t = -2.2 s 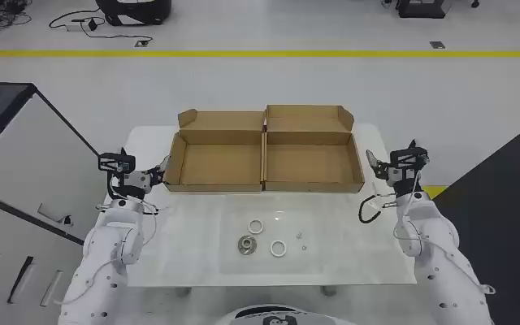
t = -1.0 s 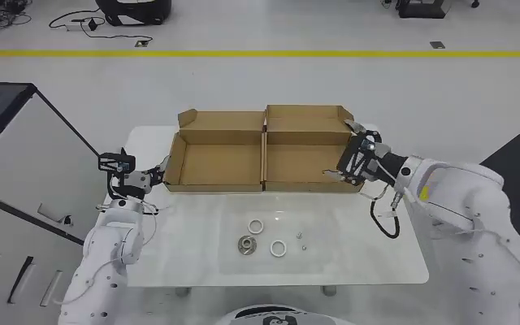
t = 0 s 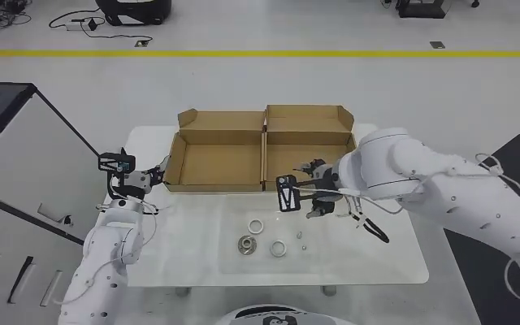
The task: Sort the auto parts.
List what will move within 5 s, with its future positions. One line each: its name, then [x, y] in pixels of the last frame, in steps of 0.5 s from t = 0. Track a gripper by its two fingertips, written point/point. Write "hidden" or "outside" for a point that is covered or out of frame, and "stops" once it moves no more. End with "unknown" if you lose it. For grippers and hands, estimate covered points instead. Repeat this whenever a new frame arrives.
robot's right gripper: [310, 221]/[301, 164] [315, 237]/[301, 183] [311, 246]/[301, 195] [314, 254]/[304, 204] [312, 248]/[305, 209] [306, 242]/[302, 217] [303, 241]/[300, 217] [301, 242]/[298, 219] [300, 241]/[297, 222] [300, 240]/[298, 226] [299, 232]/[299, 231]

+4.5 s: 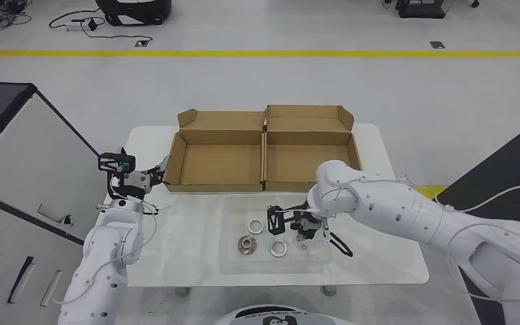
silver bolt: [299, 237] [296, 229] [294, 222] [300, 208] [307, 196] [297, 186] [283, 175] [289, 162] [313, 155] [339, 158] [365, 161]
robot's right gripper: [300, 240]/[298, 226] [299, 232]/[299, 231] [295, 216]/[295, 216] [301, 202]/[301, 202] [311, 188]/[311, 188] [300, 181]/[300, 181] [284, 172]/[284, 171] [288, 154]/[288, 154] [324, 140]/[323, 140] [368, 149]/[367, 148] [364, 149]/[363, 148]

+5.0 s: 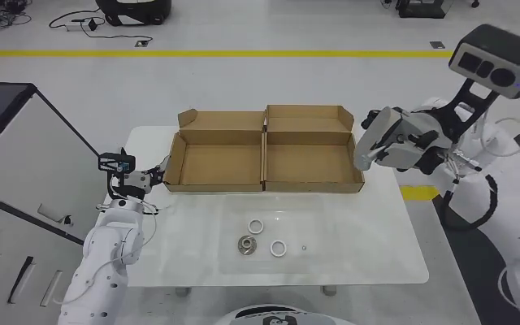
silver bolt: [365, 161] [365, 169] [365, 178] [365, 186] [415, 184] [327, 184] [375, 185] [375, 188] [376, 191] [347, 143] [321, 97]
robot's right gripper: [364, 149]/[363, 148] [408, 173]/[407, 172] [379, 169]/[378, 168] [360, 174]/[359, 173] [402, 172]/[400, 171] [326, 173]/[325, 172] [368, 173]/[366, 173] [370, 179]/[369, 179] [369, 179]/[367, 178] [350, 134]/[349, 134] [323, 93]/[323, 93]

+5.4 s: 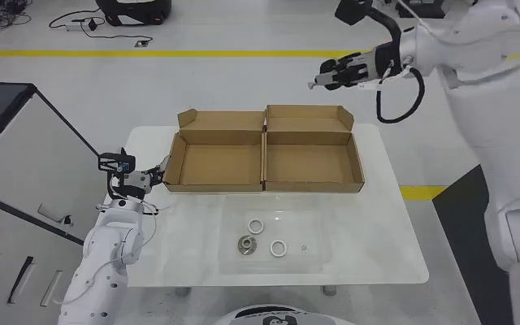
silver bolt: [313, 84] [311, 110] [318, 132] [323, 149] [323, 156] [322, 159] [322, 162] [322, 164] [322, 164] [322, 164] hidden
robot's right gripper: [318, 81]/[319, 81] [315, 107]/[315, 107] [321, 129]/[321, 129] [322, 148]/[323, 148] [328, 155]/[328, 155] [323, 155]/[324, 155] [323, 161]/[323, 161] [316, 166]/[331, 158] [309, 150]/[340, 129] [304, 149]/[326, 118] [302, 174]/[321, 133]

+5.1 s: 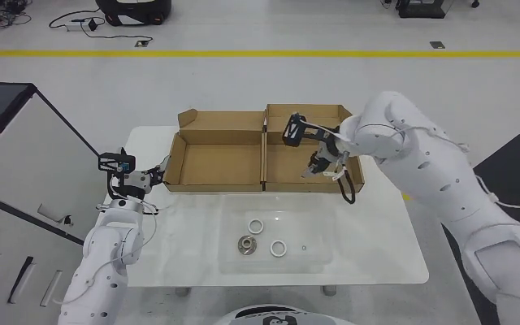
robot's right gripper: [302, 180]/[319, 137] [314, 204]/[318, 153] [320, 231]/[312, 177] [314, 246]/[304, 192] [311, 256]/[302, 204] [311, 253]/[305, 217] [307, 253]/[304, 230] [307, 254]/[304, 232] [305, 256]/[303, 236] stops

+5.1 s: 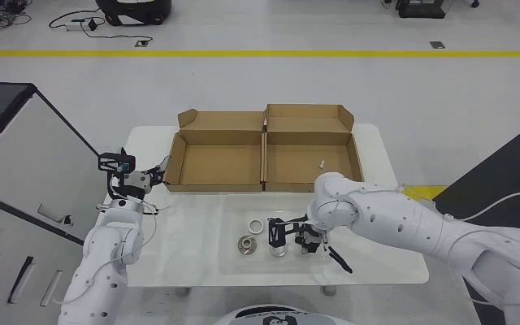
short silver bolt: [303, 249] hidden hidden hidden [293, 194] [286, 178] [281, 172] [276, 167] [271, 161] [293, 170] [315, 180]
robot's right gripper: [304, 253]/[303, 241] [305, 243]/[305, 243] [304, 228]/[304, 228] [303, 214]/[303, 213] [299, 189]/[299, 189] [288, 175]/[288, 174] [276, 159]/[276, 158] [273, 157]/[273, 157] [273, 157]/[273, 157] [274, 163]/[274, 162] [303, 174]/[302, 174]

